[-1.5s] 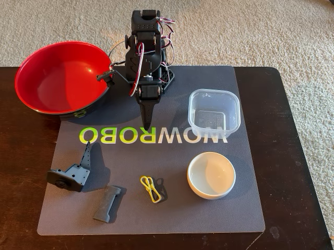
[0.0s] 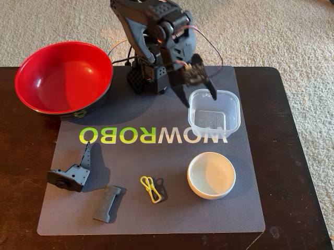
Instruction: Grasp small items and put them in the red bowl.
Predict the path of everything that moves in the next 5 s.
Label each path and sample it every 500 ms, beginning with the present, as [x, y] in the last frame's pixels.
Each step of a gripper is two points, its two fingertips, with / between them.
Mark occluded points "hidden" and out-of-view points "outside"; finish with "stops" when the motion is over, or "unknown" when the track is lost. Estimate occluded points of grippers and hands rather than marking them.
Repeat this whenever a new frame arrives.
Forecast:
clear plastic container: [214, 113] [200, 115] [187, 118] [142, 111] [78, 85] [70, 82] [68, 83] stops
small white bowl: [211, 176] [211, 176] [211, 176] [211, 176] [211, 176] [211, 176] [211, 176] [211, 176] [190, 167] [164, 157] [137, 141]
black robot gripper: [215, 99]/[188, 107] [194, 98]/[176, 103] [174, 97]/[163, 98] [129, 87]/[125, 85] [76, 63]/[81, 57] [60, 61]/[70, 51] [111, 92]/[98, 82] [182, 148]/[159, 140] [178, 152]/[161, 146] [156, 142]/[147, 138] [134, 128]/[131, 125]

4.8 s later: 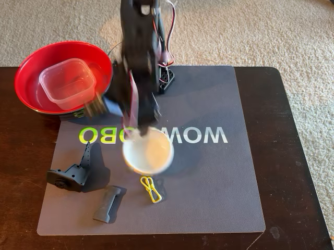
clear plastic container: [68, 84] [63, 83] [57, 82] [53, 81] stops
small white bowl: [148, 151] [122, 128] [96, 105] [76, 86] stops
yellow wire clip: [151, 189] [151, 189] [151, 189] [151, 189] [151, 189] [151, 189] hidden [105, 113] [98, 94] [84, 88] [78, 92]
black robot gripper: [143, 135]/[139, 133] [120, 118]/[119, 112] [97, 100]/[100, 91] [86, 99]/[88, 86] [123, 165]/[106, 152] [146, 183]/[125, 179] [154, 189]/[146, 189] [121, 138]/[116, 135] [94, 96]/[96, 90] [80, 97]/[82, 85] [58, 145]/[58, 126]

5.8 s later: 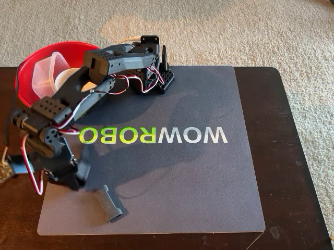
black pointed plastic part: [70, 171] [64, 156] [70, 73] [86, 58] [87, 68] [78, 76] [75, 78] stops
gray rectangular plastic piece: [108, 203] [108, 203] [108, 203] [108, 203] [108, 203] [108, 203] [108, 203] [108, 203] [111, 201] [115, 199] [96, 193]
black robot gripper: [76, 190]/[69, 170] [72, 171]/[66, 162] [73, 82]/[74, 75] [87, 69]/[91, 61] [85, 80]/[90, 70] [69, 93]/[76, 79] [70, 164]/[59, 143] [91, 203]/[63, 191] [109, 207]/[82, 203] [116, 203]/[99, 202] [101, 196]/[88, 191]

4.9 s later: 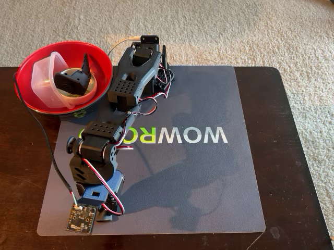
gray rectangular plastic piece: [108, 203] [50, 155] [68, 128] [86, 101] [97, 85] stops
black robot gripper: [114, 204]/[100, 201] [46, 164]/[41, 154] [54, 139]/[54, 127] [63, 114]/[66, 100] [84, 114]/[88, 98] [124, 153]/[123, 132] [140, 158]/[137, 138] [146, 156]/[142, 137] [143, 156]/[141, 137] [138, 156]/[138, 137] [134, 156]/[135, 136]

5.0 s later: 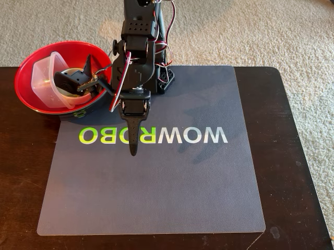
black robot gripper: [134, 156]/[135, 136] [131, 155]/[133, 136] [129, 155]/[131, 136] [127, 155]/[130, 136] [125, 154]/[128, 135] [124, 153]/[127, 135] [123, 153]/[127, 134] [122, 152]/[126, 134] [120, 152]/[124, 133] stops

